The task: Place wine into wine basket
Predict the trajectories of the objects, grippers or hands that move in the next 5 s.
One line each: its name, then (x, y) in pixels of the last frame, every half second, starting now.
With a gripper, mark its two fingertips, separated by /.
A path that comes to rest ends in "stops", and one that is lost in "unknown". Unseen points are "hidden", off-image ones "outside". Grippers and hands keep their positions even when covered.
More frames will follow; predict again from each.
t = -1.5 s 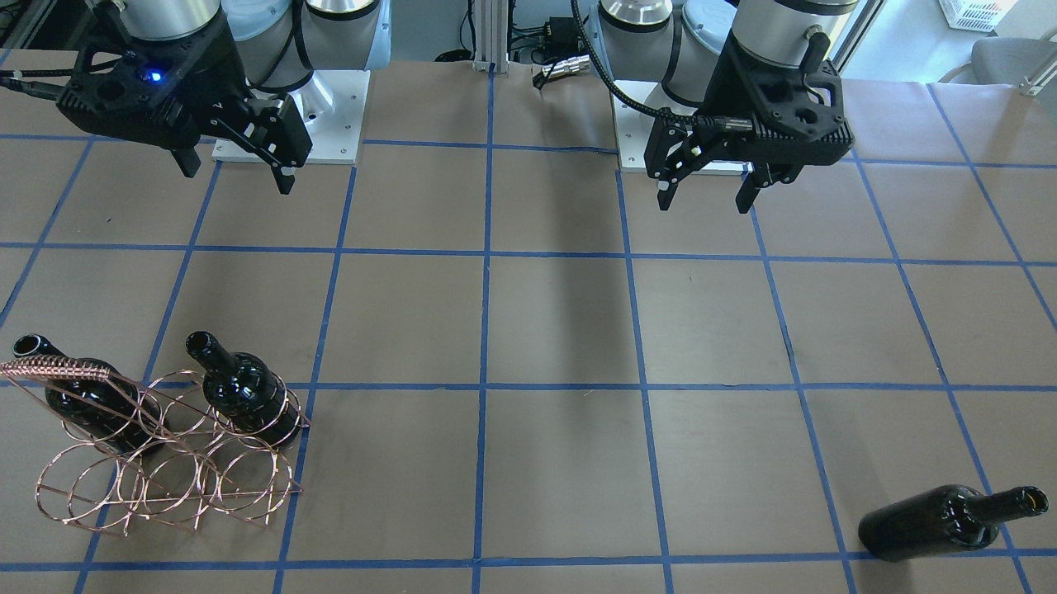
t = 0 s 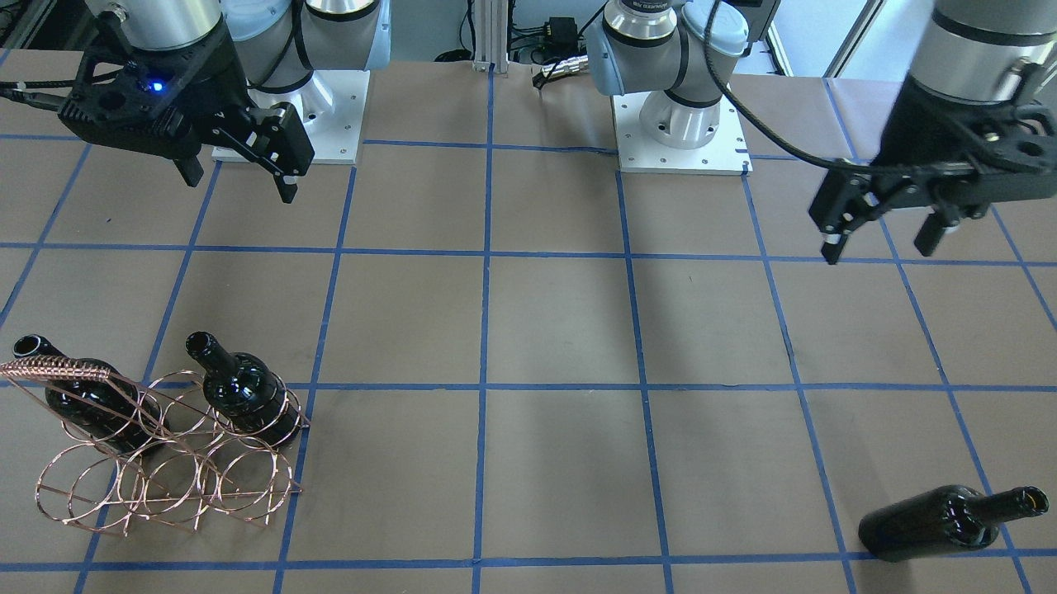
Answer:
dark wine bottle: (941, 520) (941, 520) (941, 520) (941, 520) (941, 520) (941, 520) (941, 520) (934, 513) (920, 502) (784, 441) (675, 394)
robot's left gripper: (914, 254)/(829, 262) (1023, 328)/(949, 348) (1038, 418)/(966, 435) (1045, 469)/(970, 476) (1042, 483)/(976, 488) (1041, 502)/(988, 505) (1035, 505)/(988, 507) (1019, 509)/(991, 510) (1008, 495)/(980, 496) (852, 426)/(824, 427) (685, 353)/(660, 354)

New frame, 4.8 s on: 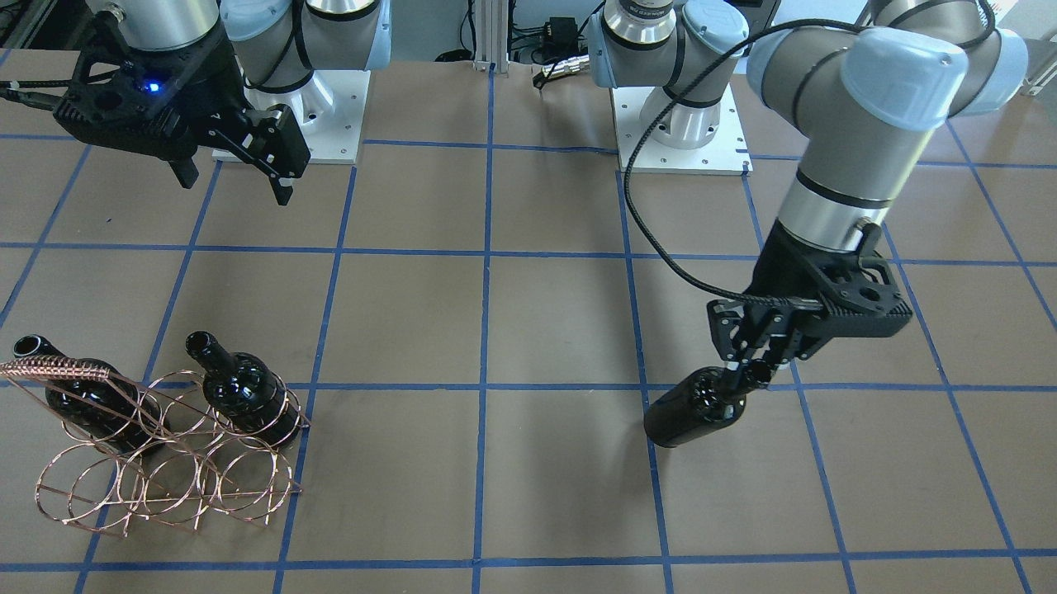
dark wine bottle: (699, 404) (647, 381) (595, 357) (553, 338) (550, 338) (549, 338) (549, 337) (547, 335) (544, 333) stops
robot's left gripper: (755, 383)/(728, 383) (623, 322)/(598, 326) (588, 302)/(564, 309) (583, 304)/(560, 312) (579, 304)/(556, 312) (576, 303)/(554, 311) (577, 303)/(554, 311) (578, 303)/(553, 311) (594, 293)/(541, 311) (614, 279)/(550, 299) (729, 263)/(654, 279)
robot's right gripper: (289, 206)/(203, 191) (287, 204)/(200, 188) (289, 202)/(202, 187) (289, 201)/(202, 186) (288, 201)/(201, 186) (288, 200)/(202, 185) (288, 198)/(202, 183) (288, 198)/(202, 183) (288, 199)/(202, 184) (286, 200)/(199, 184) (321, 198)/(233, 186)

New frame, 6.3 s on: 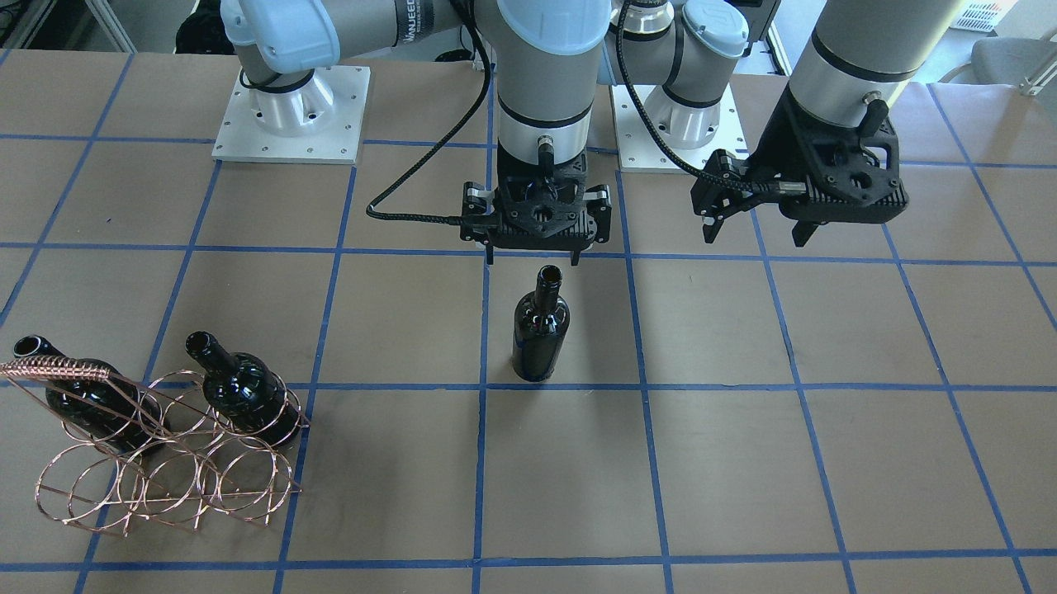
dark wine bottle: (540, 330) (540, 330) (540, 330) (540, 330) (540, 330) (530, 329) (517, 328) (475, 317) (354, 280) (233, 244) (161, 267)
robot's right gripper: (569, 264)/(494, 262) (577, 284)/(504, 282) (582, 289)/(513, 289) (576, 296)/(523, 295) (572, 300)/(526, 300) (563, 301)/(538, 301) (559, 299)/(535, 300) (502, 281)/(475, 285) (378, 229)/(347, 234) (234, 176)/(199, 182) (135, 202)/(97, 211)

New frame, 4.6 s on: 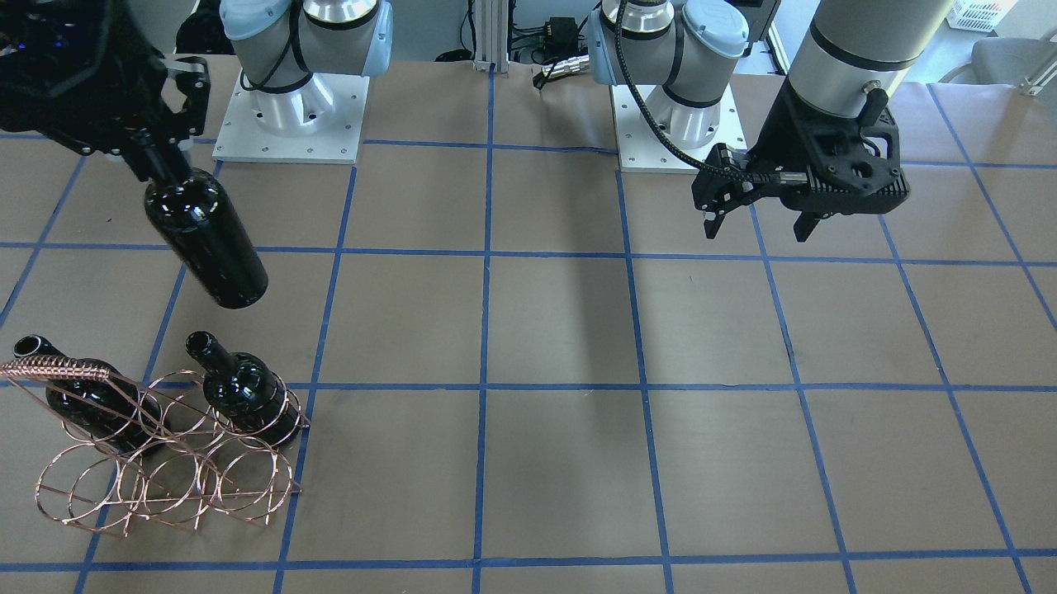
dark wine bottle: (201, 234) (147, 278) (138, 310) (136, 340) (134, 368) (138, 372) (143, 376) (147, 379) (150, 382) (154, 386) (160, 392)
robot's right gripper: (195, 176)/(158, 183) (128, 217)/(89, 226) (115, 267)/(76, 278) (103, 304)/(64, 317) (111, 322)/(74, 336) (116, 324)/(80, 338) (124, 332)/(89, 346) (131, 342)/(98, 357) (136, 348)/(103, 363) (140, 354)/(108, 369) (148, 360)/(117, 375)

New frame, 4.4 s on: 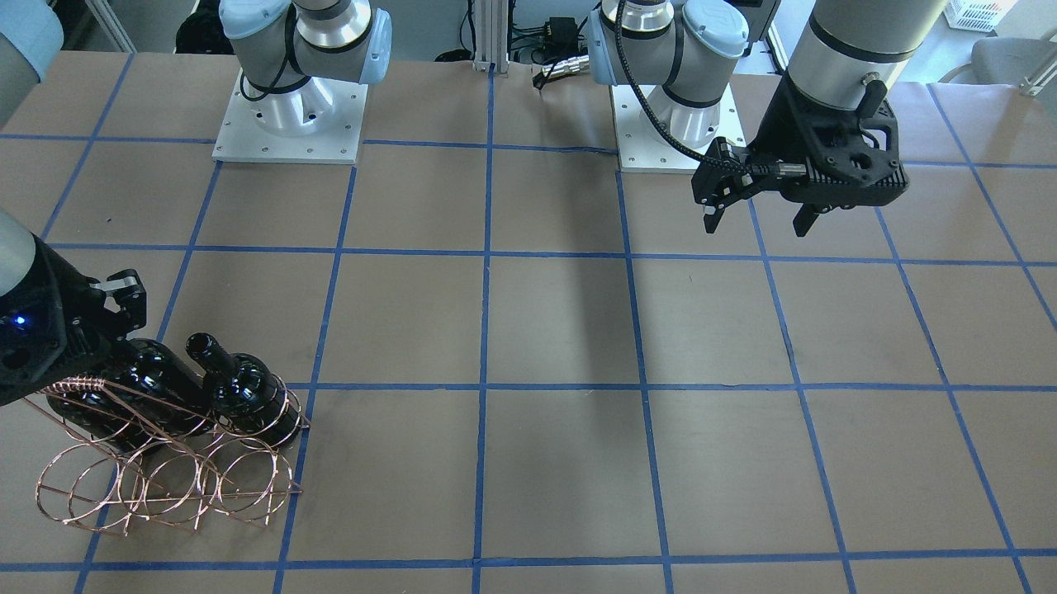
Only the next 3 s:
dark wine bottle: (152, 384) (158, 390) (164, 396) (166, 400) stops
robot's right gripper: (138, 351)/(106, 366) (146, 360)/(115, 375) (153, 360)/(122, 375) (158, 360)/(125, 375) (161, 321)/(66, 358) (153, 245)/(47, 256) (207, 200)/(104, 194)

